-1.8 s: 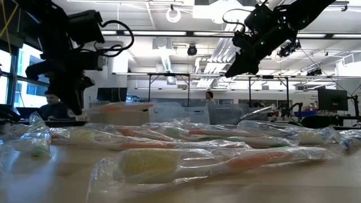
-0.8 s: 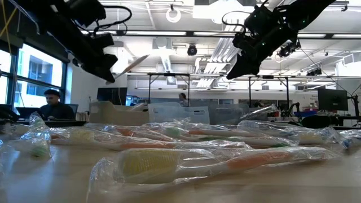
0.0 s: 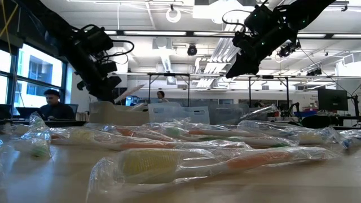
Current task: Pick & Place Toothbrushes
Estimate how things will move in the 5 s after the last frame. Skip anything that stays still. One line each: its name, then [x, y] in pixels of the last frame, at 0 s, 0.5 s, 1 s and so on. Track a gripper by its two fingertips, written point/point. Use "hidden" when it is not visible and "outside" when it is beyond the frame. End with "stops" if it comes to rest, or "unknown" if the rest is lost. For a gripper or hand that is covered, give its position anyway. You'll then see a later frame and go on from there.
wrapped orange toothbrush: [126, 95] [126, 95] [128, 100] [131, 108] hidden hidden hidden hidden hidden hidden hidden
robot's left gripper: [112, 104]/[113, 104] [112, 104]/[113, 104] [113, 104]/[113, 105] [112, 103]/[116, 104] [124, 89]/[129, 88] [126, 88]/[129, 88] [128, 77]/[128, 77] [126, 74]/[126, 74] [129, 71]/[129, 71] [125, 75]/[125, 75] [124, 93]/[124, 93]

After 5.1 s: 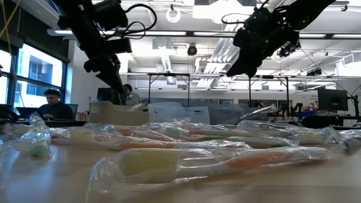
wrapped green toothbrush: [113, 128] [113, 128] [113, 128] [113, 128] [113, 128] [113, 128] [114, 122] [124, 103] [143, 72] [166, 37] [177, 40]
robot's left gripper: [123, 93]/[123, 93] [117, 105]/[113, 107] [106, 125]/[101, 128] [103, 132]/[96, 135] [100, 133]/[96, 135] [94, 134]/[93, 135] [96, 126]/[96, 126] [111, 108]/[111, 108] [144, 67]/[144, 67] [159, 43]/[159, 43] [172, 46]/[172, 46]
robot's right gripper: [227, 75]/[227, 75] [227, 75]/[227, 75] [228, 76]/[228, 76] [228, 76]/[228, 76] [228, 76]/[228, 76] [228, 76]/[228, 76] [228, 76]/[228, 76] [228, 76]/[228, 76] [228, 76]/[228, 76] [228, 76]/[228, 76] [221, 68]/[221, 68]

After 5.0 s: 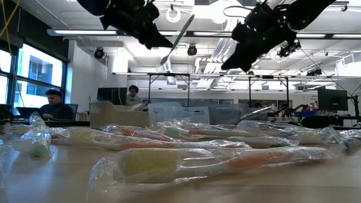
wrapped green toothbrush: [177, 40] [186, 30] [186, 29] [187, 28] [190, 29] [194, 32] [198, 36] [202, 39] [206, 41] [215, 54] [228, 80]
robot's left gripper: [172, 46]/[172, 46] [181, 39]/[181, 39] [182, 35]/[182, 35] [183, 31]/[183, 31] [187, 42]/[187, 42] [194, 42]/[194, 42] [195, 42]/[195, 42] [195, 41]/[195, 41] [193, 42]/[193, 38] [186, 46]/[186, 43] [179, 50]/[179, 46]
robot's right gripper: [221, 68]/[221, 68] [216, 59]/[216, 60] [211, 49]/[211, 49] [199, 34]/[200, 37] [196, 19]/[200, 28] [196, 23]/[200, 30] [198, 26]/[198, 26] [197, 21]/[197, 22] [199, 23]/[199, 24] [211, 47]/[212, 48] [226, 70]/[227, 70]

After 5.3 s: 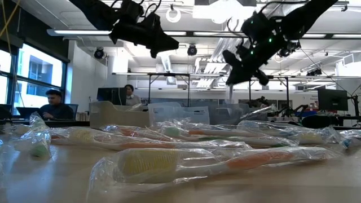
wrapped green toothbrush: [231, 94] [235, 100] [237, 106] [236, 110] [235, 114] stops
robot's left gripper: [178, 47]/[178, 44] [178, 48]/[178, 45] [178, 48]/[178, 44] [178, 49]/[178, 45] [177, 48]/[178, 45] [169, 54]/[169, 53] [146, 43]/[146, 43] [126, 51]/[126, 51] [124, 51]/[124, 51] stops
robot's right gripper: [227, 84]/[228, 85] [228, 96]/[229, 96] [236, 101]/[242, 103] [234, 99]/[246, 102] [239, 79]/[249, 84] [229, 66]/[230, 68] [229, 59]/[229, 59] [229, 59]/[229, 59] [229, 59]/[229, 59] [224, 51]/[224, 51] [232, 51]/[232, 51]

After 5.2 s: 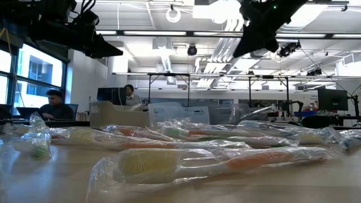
wrapped blue toothbrush: [278, 130] [278, 130] [278, 130] [278, 130] [278, 130] [278, 130] [279, 130] [257, 116] [226, 86] [204, 63] [193, 49]
robot's left gripper: [123, 53]/[123, 53] [123, 53]/[123, 53] [123, 55]/[123, 55] [119, 65]/[119, 65] stops
robot's right gripper: [234, 58]/[234, 58] [238, 79]/[238, 79] [238, 101]/[243, 103] [242, 123]/[248, 124] [243, 130]/[248, 130] [243, 137]/[248, 137] [246, 137]/[246, 137] [224, 111]/[225, 111] [194, 66]/[195, 67] [186, 47]/[186, 48] [180, 25]/[180, 26]

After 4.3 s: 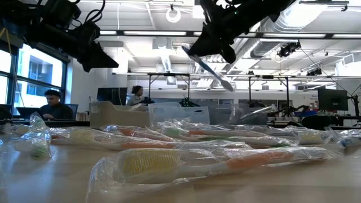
wrapped blue toothbrush: [208, 69] [197, 54] [189, 43] [190, 47] [184, 70] [178, 90] [183, 98] [183, 110] [182, 120] stops
robot's left gripper: [119, 66]/[119, 66] [119, 66]/[119, 66] [119, 65]/[119, 64] [121, 60]/[121, 60] stops
robot's right gripper: [189, 54]/[190, 55] [180, 32]/[180, 32] [183, 27]/[183, 28] [182, 17]/[182, 18] [173, 60]/[172, 60] [168, 78]/[168, 78] [178, 92]/[178, 92] [175, 91]/[175, 89] [173, 67]/[174, 66] [175, 55]/[176, 56] [190, 20]/[190, 21]

